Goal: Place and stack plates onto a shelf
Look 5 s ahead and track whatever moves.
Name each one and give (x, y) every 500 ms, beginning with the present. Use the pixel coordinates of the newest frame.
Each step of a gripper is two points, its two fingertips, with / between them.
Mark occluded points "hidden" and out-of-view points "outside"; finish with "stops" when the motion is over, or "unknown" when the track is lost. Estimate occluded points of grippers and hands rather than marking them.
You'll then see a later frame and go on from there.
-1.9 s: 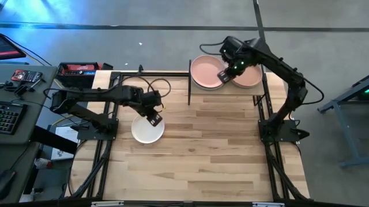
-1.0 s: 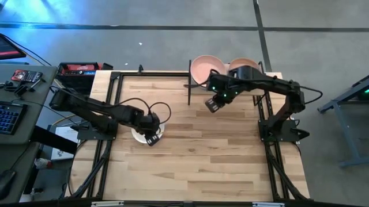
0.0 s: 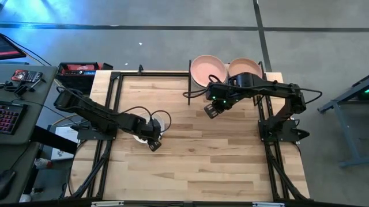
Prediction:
white bowl: (148, 128) (148, 128) (148, 128) (158, 125) (173, 120) (180, 117) (182, 116) (186, 117) (192, 119) (198, 122) (204, 113)
robot's left gripper: (154, 137)/(156, 140) (155, 138)/(157, 142) (155, 141)/(156, 142) (156, 144)/(156, 144) (165, 137)/(165, 137) (169, 132)/(169, 132) (170, 130)/(170, 130) (172, 131)/(172, 131) (172, 131)/(171, 132) (172, 132)/(170, 136) (172, 132)/(170, 136)
robot's right gripper: (216, 108)/(218, 107) (216, 108)/(218, 107) (215, 108)/(217, 107) (211, 108)/(213, 107) (207, 106)/(209, 105) (203, 106)/(205, 104) (200, 109)/(201, 108) (198, 112)/(200, 111) (199, 113)/(199, 113) (205, 113)/(205, 113) (215, 105)/(215, 105)

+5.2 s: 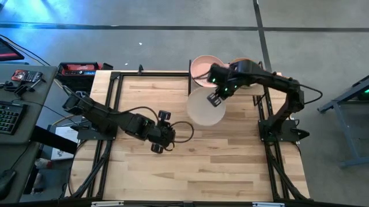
white bowl: (206, 106) (220, 81) (234, 67) (243, 61) (248, 59) (249, 63) (248, 66) (247, 67) (246, 70) stops
robot's left gripper: (172, 129)/(171, 133) (173, 112)/(172, 116) (169, 96)/(170, 100) (166, 88)/(167, 92) (164, 84)/(165, 87) stops
robot's right gripper: (219, 97)/(219, 97) (234, 73)/(234, 73) (250, 62)/(250, 62) (263, 60)/(263, 60) (263, 66)/(263, 66) (262, 74)/(262, 74) (260, 77)/(260, 77) (259, 77)/(259, 78) (256, 79)/(257, 80) (252, 80)/(255, 82) (252, 86)/(255, 88)

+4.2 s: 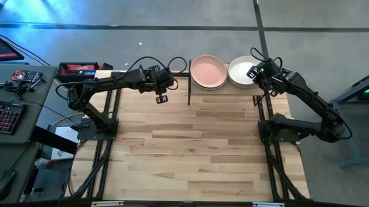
robot's right gripper: (255, 80)/(257, 81) (253, 82)/(256, 85) (246, 84)/(249, 86) (243, 79)/(246, 81) (242, 80)/(245, 81) (229, 62)/(232, 62) (206, 63)/(208, 63) (197, 69)/(200, 69) (197, 71)/(199, 70) (197, 78)/(199, 77) (196, 72)/(199, 71)

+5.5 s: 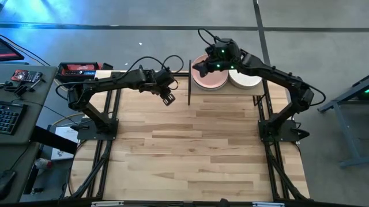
robot's left gripper: (165, 88)/(168, 91) (175, 95)/(176, 99) (174, 99)/(175, 103) (167, 113)/(167, 118) (161, 128)/(160, 132) (155, 134)/(154, 138) (154, 134)/(153, 137) (154, 132)/(153, 136) (154, 128)/(154, 132) stops
robot's right gripper: (193, 67)/(195, 65) (195, 72)/(197, 70) (192, 75)/(194, 73) (185, 80)/(187, 78) (184, 84)/(185, 82) (186, 87)/(187, 85) (190, 93)/(191, 91) (217, 81)/(218, 78) (242, 88)/(243, 85) (235, 98)/(236, 95) (230, 107)/(230, 105)

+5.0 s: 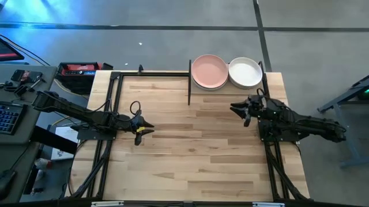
robot's left gripper: (154, 128)/(154, 131) (154, 128)/(154, 131) (154, 128)/(154, 131) (154, 128)/(154, 131) (154, 128)/(154, 131) (154, 127)/(154, 131) (154, 128)/(153, 132) (150, 130)/(149, 134) (143, 131)/(142, 136) (138, 131)/(136, 136) (138, 131)/(136, 136)

